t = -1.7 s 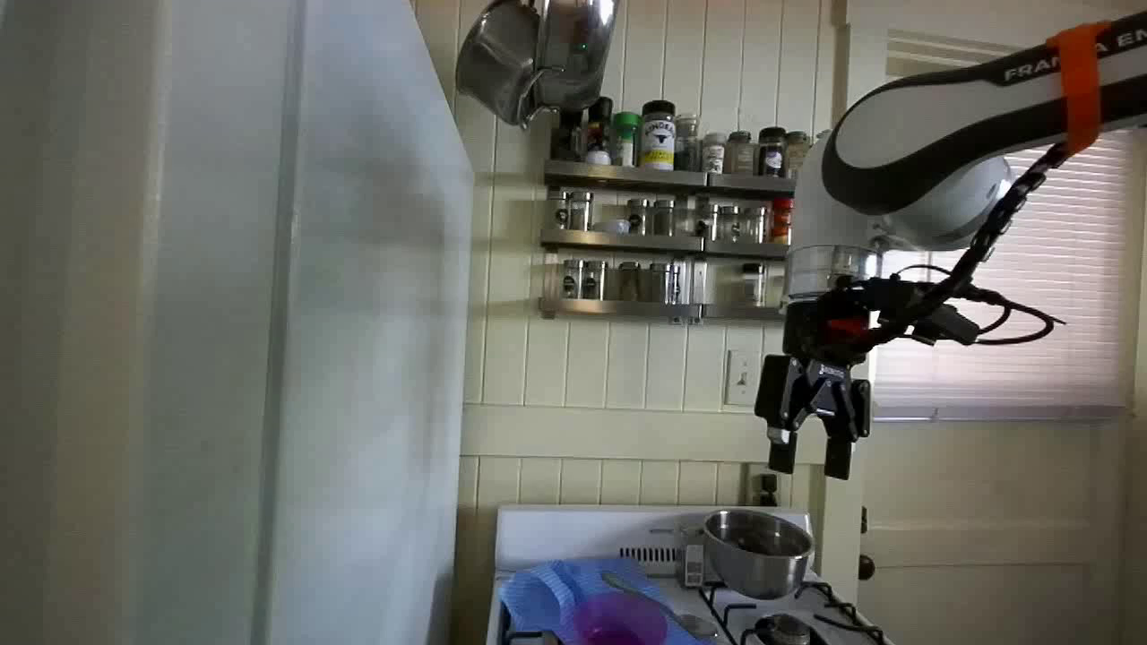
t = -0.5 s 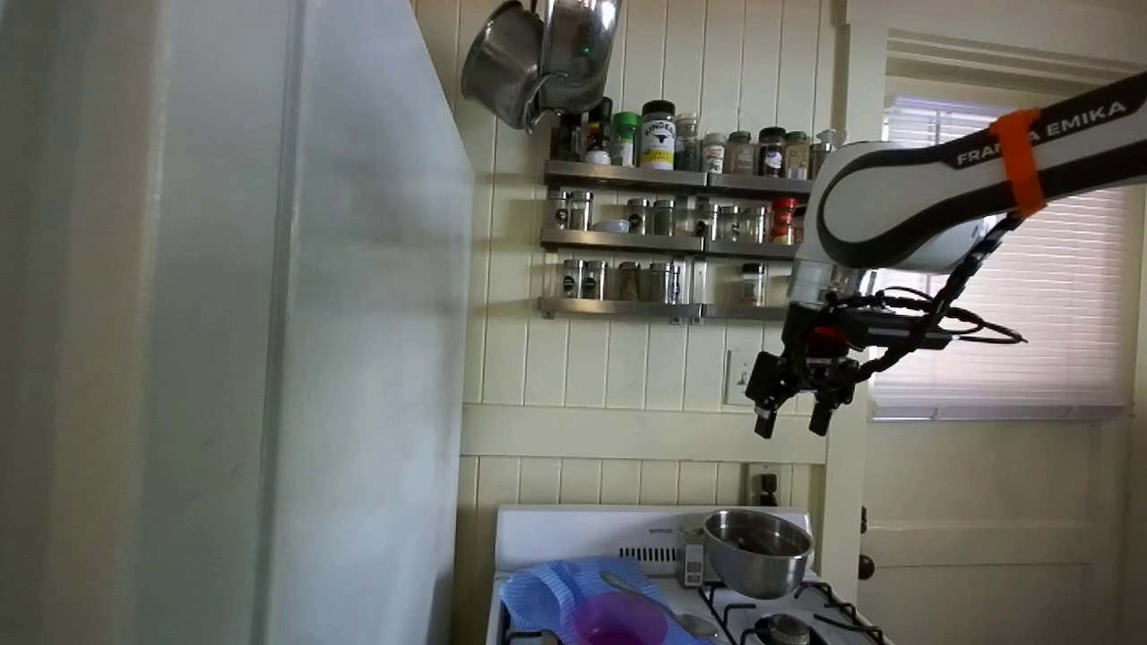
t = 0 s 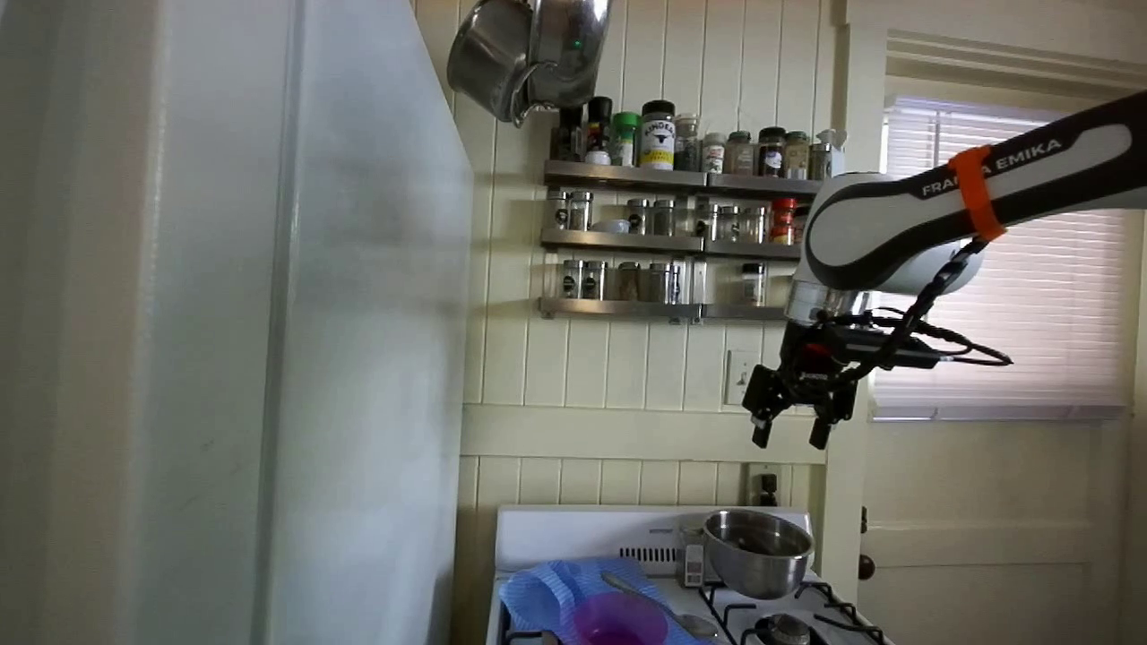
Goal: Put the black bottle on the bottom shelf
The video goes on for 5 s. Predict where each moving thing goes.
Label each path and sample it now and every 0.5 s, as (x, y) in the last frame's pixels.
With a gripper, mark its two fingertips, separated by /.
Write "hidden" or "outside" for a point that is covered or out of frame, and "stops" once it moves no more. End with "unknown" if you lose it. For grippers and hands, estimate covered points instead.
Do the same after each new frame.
gripper: (815, 447)/(762, 447) (803, 435)/(750, 432) (819, 475)/(765, 471) (821, 507)/(768, 504) (820, 516)/(767, 512) (797, 539)/(746, 538) (779, 552)/(732, 552) (762, 553)/(739, 553) (756, 514)/(734, 516) (758, 479)/(736, 481) (736, 460)/(715, 461)

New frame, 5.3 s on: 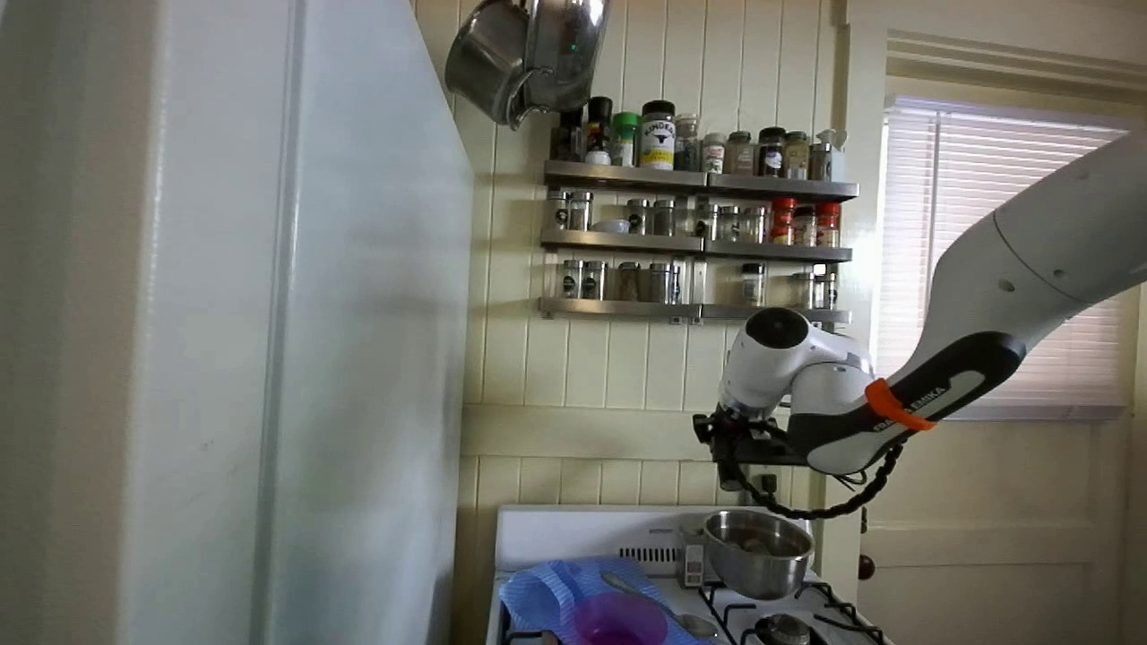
black bottle: hidden hidden hidden hidden hidden hidden (685, 432) (667, 427) (665, 391) (676, 346) (692, 313)
gripper: (734, 448)/(712, 448) (714, 407)/(693, 404) (712, 415)/(690, 412) (705, 448)/(684, 445) (704, 451)/(683, 447) (706, 429)/(685, 426) (695, 419)/(674, 416) (678, 419)/(657, 415) (670, 382)/(648, 378) (683, 336)/(659, 332) (697, 309)/(672, 304)

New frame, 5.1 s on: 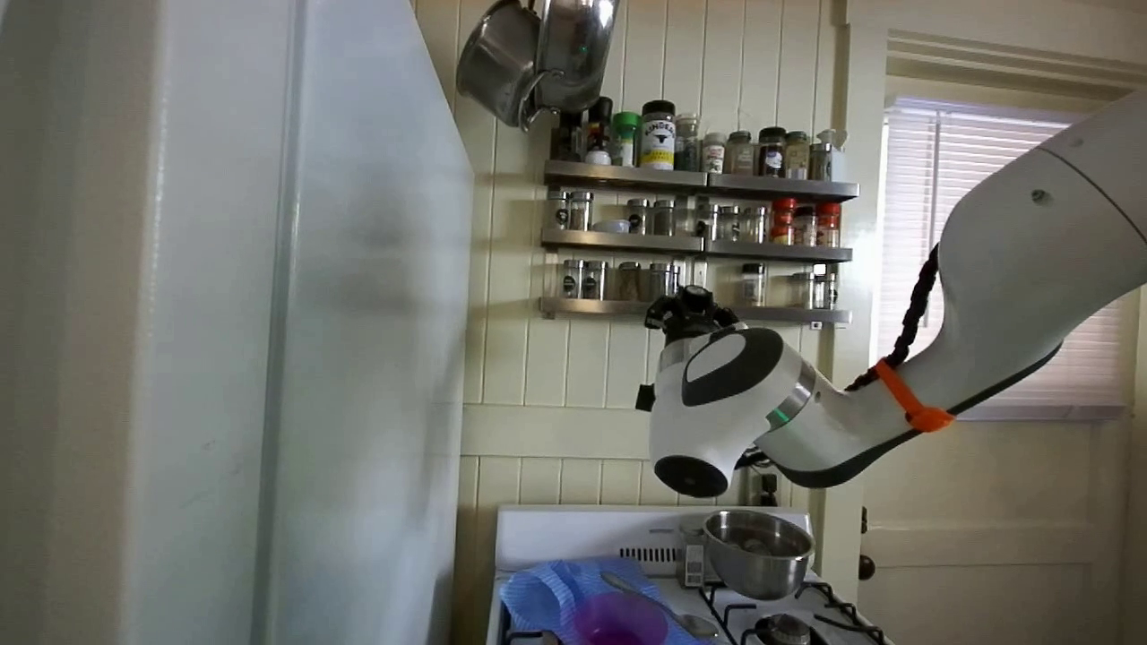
black bottle: (695, 306) (738, 243) (765, 228) (782, 231) (788, 242) hidden hidden hidden hidden hidden hidden
gripper: (704, 294)/(679, 289) (752, 228)/(725, 220) (779, 215)/(753, 208) (793, 215)/(766, 210) (794, 229)/(768, 226) (779, 227)/(754, 223) (780, 226)/(756, 222) (766, 217)/(743, 215) (759, 224)/(735, 222) (765, 230)/(742, 229) (768, 235)/(745, 234)

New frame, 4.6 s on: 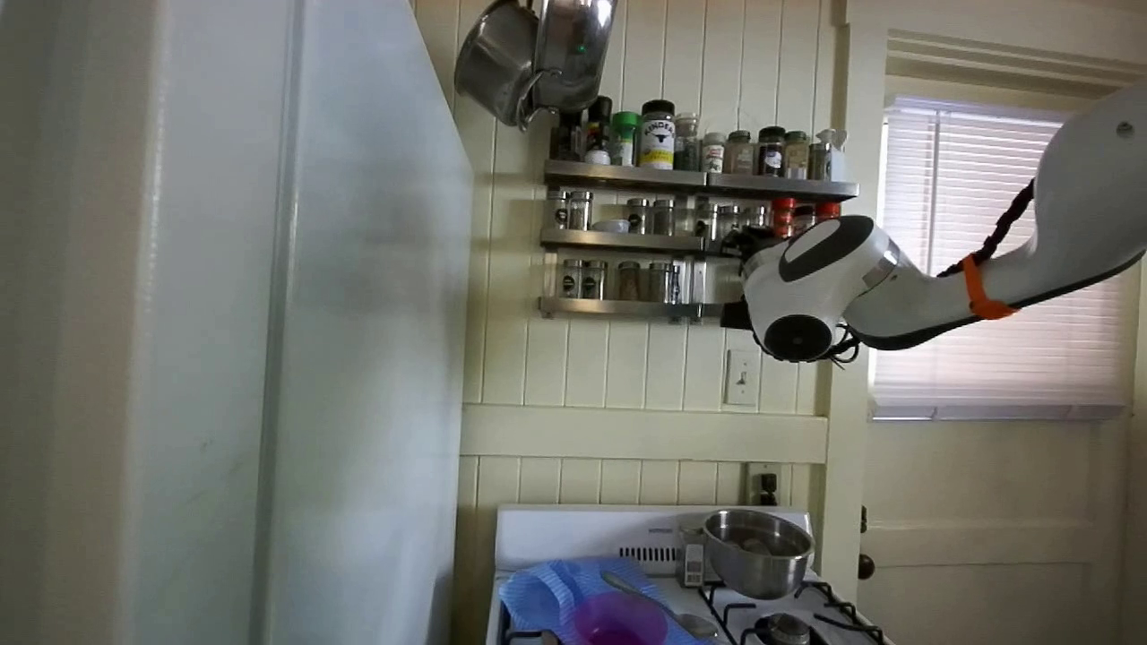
gripper: (766, 232)/(743, 230) (762, 238)/(740, 236) (745, 250)/(723, 248) (733, 263)/(711, 261) (736, 253)/(714, 251) (745, 251)/(724, 248) (746, 256)/(724, 253) (745, 257)/(724, 254) (736, 262)/(715, 260) stops

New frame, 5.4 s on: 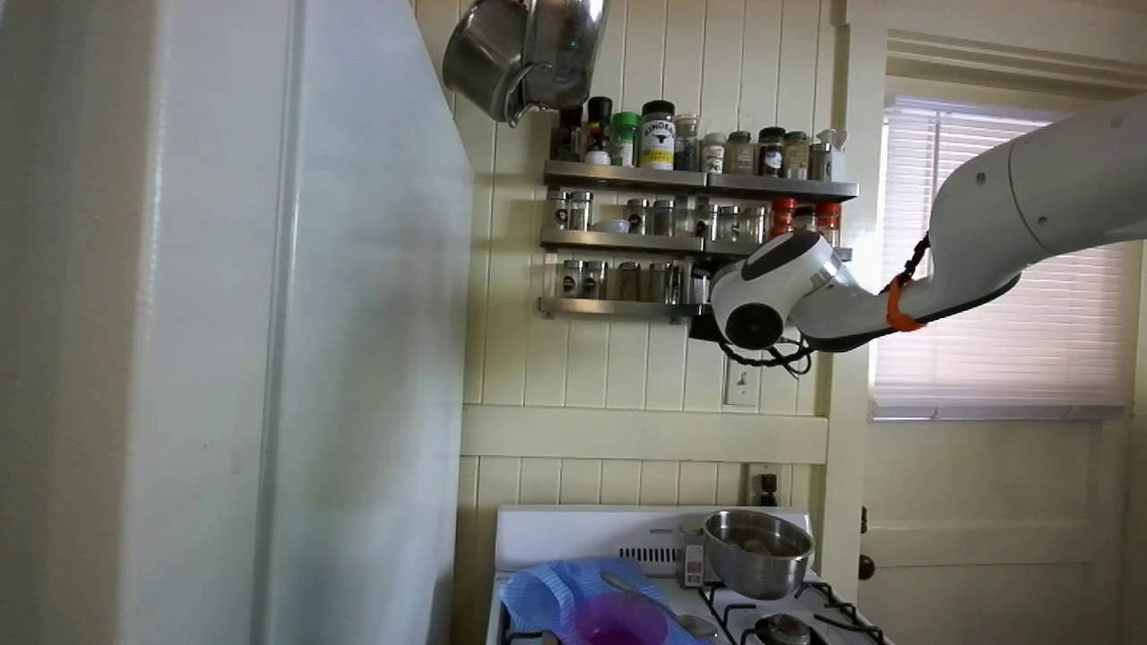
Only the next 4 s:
gripper: (732, 264)/(712, 261) (733, 271)/(713, 268) (743, 273)/(707, 269) (746, 276)/(702, 272) (744, 277)/(699, 276) (748, 274)/(701, 275) (754, 259)/(703, 262) (785, 251)/(727, 263) (897, 246)/(822, 238)

